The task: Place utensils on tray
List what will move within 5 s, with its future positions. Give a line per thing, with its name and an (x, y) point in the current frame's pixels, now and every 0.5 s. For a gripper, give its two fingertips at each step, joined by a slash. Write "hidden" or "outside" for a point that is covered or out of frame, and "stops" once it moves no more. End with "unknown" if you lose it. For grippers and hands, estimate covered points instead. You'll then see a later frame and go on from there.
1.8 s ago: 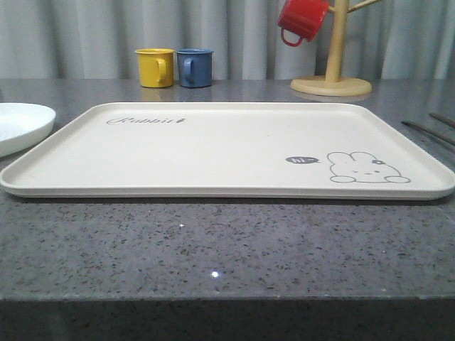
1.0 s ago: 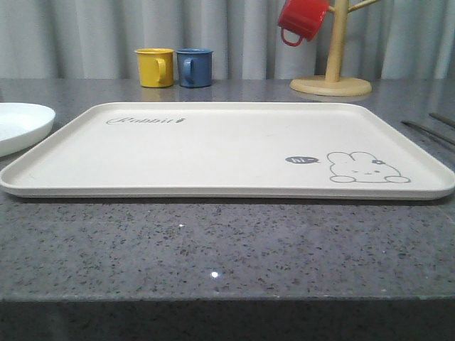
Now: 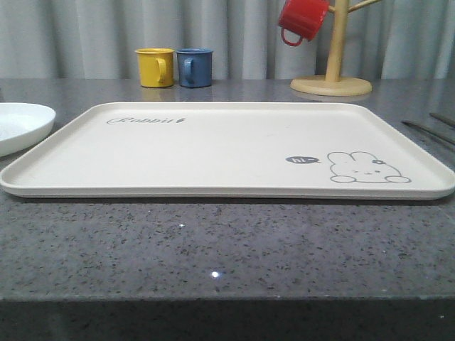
white plate: (17, 128) (17, 128) (17, 128) (17, 128) (17, 128) (17, 128) (22, 88) (93, 95) (140, 125) (161, 146) (161, 146)
left gripper: outside outside outside outside outside outside outside (58, 77)/(44, 84) (86, 102)/(65, 110) (110, 124)/(82, 132) outside

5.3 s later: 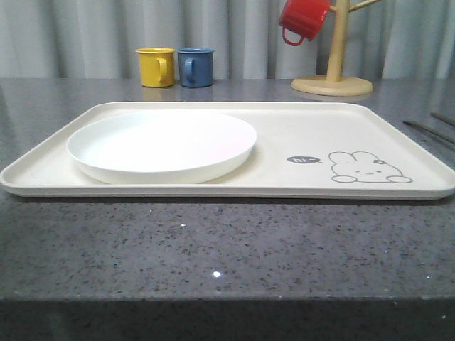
metal fork: (435, 134) (435, 134) (435, 134) (435, 134) (434, 132) (425, 85) (317, 113) (293, 142) (292, 148) stops
right gripper: outside outside outside (441, 147)/(454, 147) (450, 147)/(454, 147) (420, 95)/(429, 96) (302, 110)/(312, 109) (278, 136)/(298, 136) (336, 102)/(364, 101) (429, 43)/(454, 41) outside

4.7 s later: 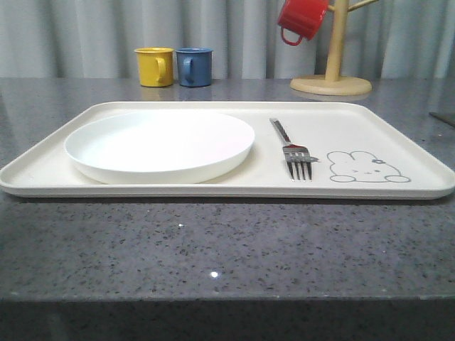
metal chopsticks: (446, 120) (446, 120) (446, 120) (444, 120) (394, 114) (364, 122) (344, 135) (323, 148) stops

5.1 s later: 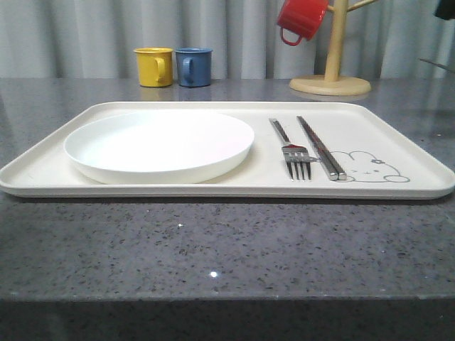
metal spoon: (444, 67) (377, 123) (363, 144) stops
right gripper: outside (351, 130)/(361, 132) (339, 136)/(366, 138) (365, 31)/(396, 35) outside outside outside outside outside outside outside

